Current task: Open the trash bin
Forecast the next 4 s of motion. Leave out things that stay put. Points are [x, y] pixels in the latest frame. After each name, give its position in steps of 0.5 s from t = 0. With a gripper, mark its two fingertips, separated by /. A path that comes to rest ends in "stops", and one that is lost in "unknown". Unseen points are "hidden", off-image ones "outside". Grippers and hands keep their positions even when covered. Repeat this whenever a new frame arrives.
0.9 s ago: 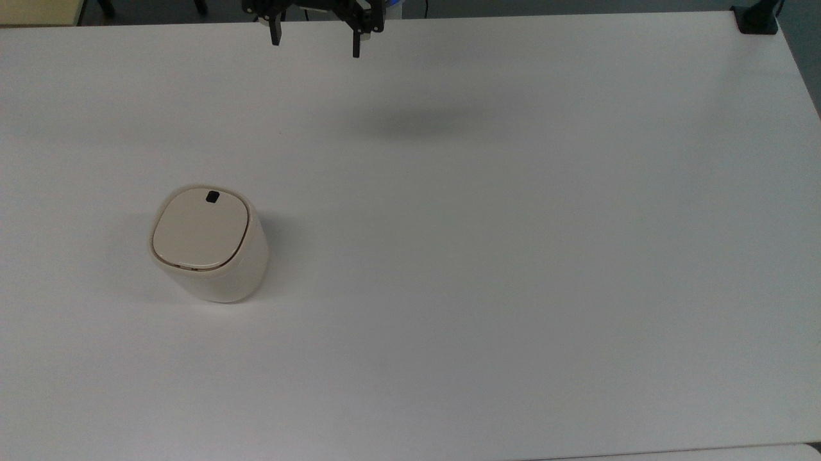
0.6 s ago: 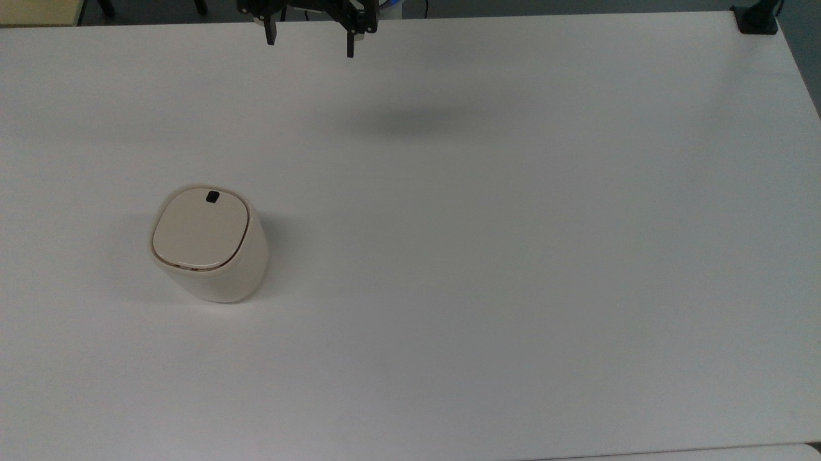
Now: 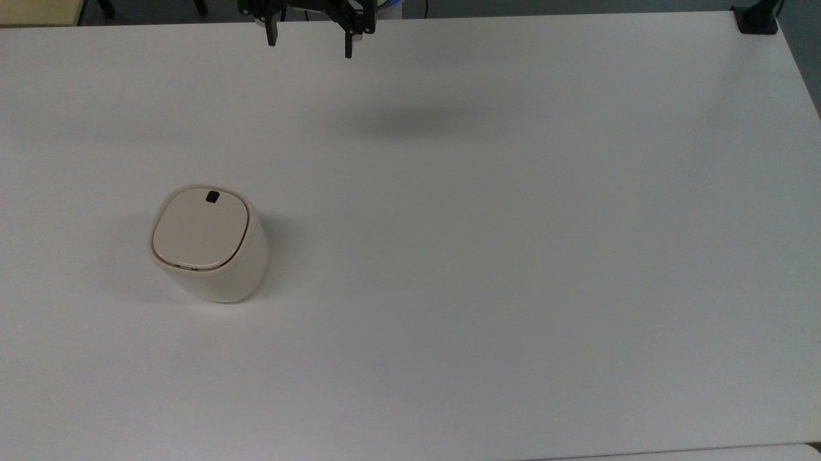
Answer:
cream trash bin lid: [200, 229] [200, 229] [200, 229] [200, 229] [200, 229] [200, 230] [177, 243] stops
gripper: [276, 42]/[346, 53] [303, 54]/[320, 56] [279, 82]/[280, 83] [212, 162]/[213, 162] [208, 204]/[208, 204] [211, 210]/[212, 210] [223, 176]/[224, 176] [297, 92]/[298, 93] [286, 63]/[325, 67]

